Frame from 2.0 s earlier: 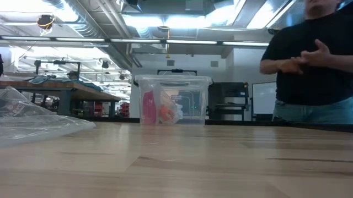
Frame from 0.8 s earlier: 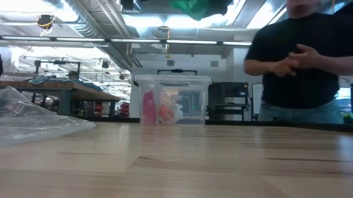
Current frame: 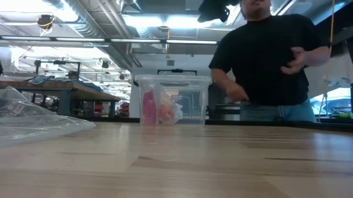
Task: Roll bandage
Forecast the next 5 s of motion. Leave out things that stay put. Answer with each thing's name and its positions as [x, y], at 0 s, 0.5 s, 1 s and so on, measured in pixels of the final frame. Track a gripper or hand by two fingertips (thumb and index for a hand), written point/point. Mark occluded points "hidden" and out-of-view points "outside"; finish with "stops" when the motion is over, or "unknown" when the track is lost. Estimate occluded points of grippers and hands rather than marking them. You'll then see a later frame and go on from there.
hand on the left: [247, 97]/[246, 101] [291, 60]/[291, 73] [301, 55]/[302, 68] [290, 61]/[291, 74] [258, 62]/[261, 70] [250, 68]/[254, 75] [251, 76]/[254, 83] [265, 71]/[270, 78] [285, 61]/[287, 71] [296, 56]/[297, 68] [300, 56]/[302, 70]
hand on the right: [292, 49]/[287, 64] [300, 35]/[284, 47] [318, 38]/[303, 45] [293, 52]/[289, 57] [258, 48]/[251, 55] [251, 51]/[245, 59] [247, 58]/[245, 65] [267, 49]/[261, 56] [288, 44]/[284, 51] [300, 44]/[298, 50] [306, 45]/[303, 52]
robot's right gripper: [200, 11]/[199, 22] outside outside outside outside outside outside outside outside outside outside

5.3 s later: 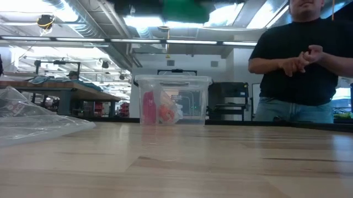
green bandage roll: [186, 9] [189, 69] [194, 62] [197, 56] [200, 49] [197, 13] [194, 34] [195, 25] [194, 25] [195, 22] [196, 18]
hand on the left: [302, 56]/[304, 71] [284, 58]/[287, 68] [225, 72]/[223, 80] outside outside [222, 78]/[219, 88] [243, 117]/[240, 122] [253, 112]/[252, 117] [258, 117]/[255, 122] outside outside
hand on the right: [309, 47]/[304, 54] [292, 44]/[283, 50] [220, 51]/[218, 57] outside outside [224, 51]/[220, 59] [271, 45]/[267, 54] outside [291, 117]/[295, 124] [268, 109]/[271, 114] [246, 102]/[249, 107]
robot's left gripper: [172, 14]/[172, 14] [176, 65]/[176, 65] [179, 57]/[179, 57] [182, 63]/[181, 63] [183, 45]/[183, 45] outside [178, 8]/[178, 8] outside outside outside outside
robot's right gripper: outside [195, 35]/[194, 35] [200, 52]/[198, 53] [213, 67]/[209, 68] [211, 70]/[206, 73] [224, 58]/[218, 61] [228, 35]/[224, 40] [222, 36]/[219, 41] [212, 51]/[211, 54] [206, 57]/[205, 58] [205, 53]/[205, 53]

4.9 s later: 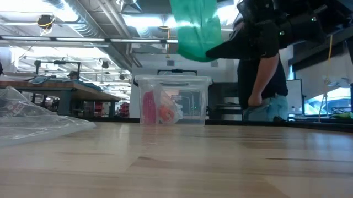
green bandage roll: [196, 19] [192, 13] [188, 6] [189, 8] [193, 21] [192, 24] [193, 19] [188, 5] [187, 2] [185, 2] [189, 4]
hand on the left: outside outside outside outside outside outside [211, 99]/[209, 106] [215, 99]/[212, 107] [218, 99]/[214, 108] [219, 99]/[215, 108] [222, 103]/[220, 112]
hand on the right: [249, 102]/[252, 107] [234, 103]/[236, 108] [218, 103]/[219, 109] [208, 101]/[209, 108] [209, 99]/[209, 106] [211, 101]/[214, 108] [235, 103]/[239, 111] [249, 102]/[254, 111] [254, 102]/[259, 111] [254, 102]/[259, 111] [258, 104]/[263, 112]
robot's left gripper: outside outside outside [175, 12]/[175, 13] [179, 19]/[179, 19] [179, 20]/[179, 21] [179, 19]/[179, 19] outside outside outside outside
robot's right gripper: [206, 56]/[205, 56] [202, 27]/[202, 27] outside outside [189, 18]/[189, 18] [188, 26]/[188, 29] [191, 32]/[192, 36] [215, 16]/[212, 23] [205, 11]/[202, 20] [202, 1]/[199, 8] [201, 20]/[201, 20]

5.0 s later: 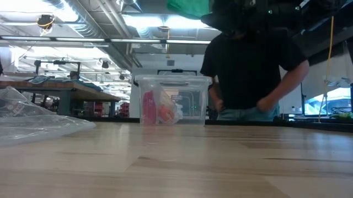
green bandage roll: [189, 4] [188, 7] [186, 16] [184, 26] [192, 42] [205, 52] [204, 54] [203, 55] [205, 52] [210, 33] [205, 24]
hand on the left: [222, 103]/[220, 112] [219, 103]/[216, 111] [216, 101]/[214, 109] [213, 100]/[211, 108] outside outside outside outside outside outside outside
hand on the right: [258, 104]/[263, 112] [256, 105]/[261, 111] [253, 104]/[258, 111] [249, 104]/[254, 111] [238, 102]/[242, 108] [245, 103]/[249, 109] [245, 103]/[250, 109] [251, 106]/[255, 111] [260, 109]/[264, 114] stops
robot's left gripper: outside outside [174, 4]/[174, 4] [173, 25]/[173, 25] [180, 36]/[180, 36] [191, 47]/[191, 47] [190, 49]/[190, 49] [190, 48]/[190, 48] [188, 46]/[188, 49] [173, 35]/[172, 39] [186, 39]/[185, 41]
robot's right gripper: [201, 20]/[201, 20] [203, 15]/[203, 15] [207, 3]/[203, 9] [210, 19]/[204, 28] [228, 10]/[221, 20] [217, 33]/[212, 40] [213, 27]/[205, 41] [201, 60]/[197, 65] [198, 64]/[197, 65] [207, 40]/[205, 43] [196, 33]/[195, 37]

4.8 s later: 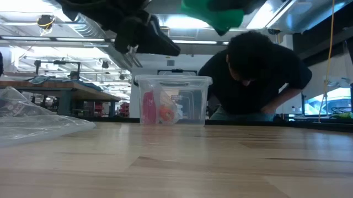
green bandage roll: [213, 11] [209, 35] [240, 58] [265, 119] [265, 120] [268, 123] [271, 125] [273, 126] [277, 126] stops
hand on the right: [261, 109]/[266, 114] [260, 109]/[264, 113] [254, 105]/[258, 111] [234, 102]/[237, 108] [215, 100]/[219, 106] [212, 96]/[216, 101] [210, 97]/[212, 103] outside outside outside [208, 103]/[216, 111]
robot's left gripper: [179, 49]/[178, 52] [189, 28]/[188, 31] [167, 25]/[165, 26] [153, 47]/[153, 46] stops
robot's right gripper: [207, 10]/[204, 16] [193, 42]/[193, 45] [239, 60]/[236, 64] [266, 132]/[261, 133] [270, 125]/[257, 130] [268, 103]/[255, 112] [275, 102]/[256, 103] [283, 117]/[264, 115] [280, 127]/[261, 124] [282, 144]/[266, 138] [285, 142]/[269, 139]

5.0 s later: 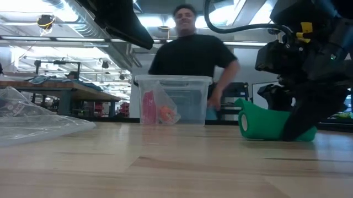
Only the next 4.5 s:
green bandage roll: [276, 123] [288, 127] [299, 129] stops
clear plastic bag: [30, 120] [30, 120] [30, 118] [33, 116] [48, 117] [55, 116] [55, 116] [55, 116] [87, 98] [119, 80]
hand on the left: outside outside outside [222, 98]/[217, 106] [237, 101]/[231, 109] [235, 104]/[231, 112] [233, 106]/[231, 113] [232, 106]/[231, 113] [244, 105]/[239, 112] [256, 105]/[248, 111]
hand on the right: [208, 103]/[216, 111] [232, 107]/[240, 111] [253, 106]/[256, 114] [279, 104]/[286, 112] [295, 106]/[308, 115] [277, 106]/[290, 113] [265, 105]/[277, 110] [256, 103]/[267, 108] [284, 105]/[294, 111] [311, 107]/[321, 114]
robot's left gripper: [151, 46]/[152, 44] [144, 39]/[145, 36] [87, 88]/[86, 84] [65, 148]/[64, 152] [67, 145]/[67, 145] [95, 70]/[95, 70] [58, 112]/[49, 119] [66, 136]/[60, 144] [68, 126]/[68, 126] [134, 37]/[134, 37]
robot's right gripper: [286, 142]/[269, 139] [300, 100]/[274, 106] [265, 77]/[245, 82] [264, 76]/[243, 80] [264, 76]/[243, 80] [276, 47]/[251, 57] [283, 67]/[257, 73] [281, 67]/[256, 73] [280, 64]/[255, 71] [243, 25]/[226, 37]

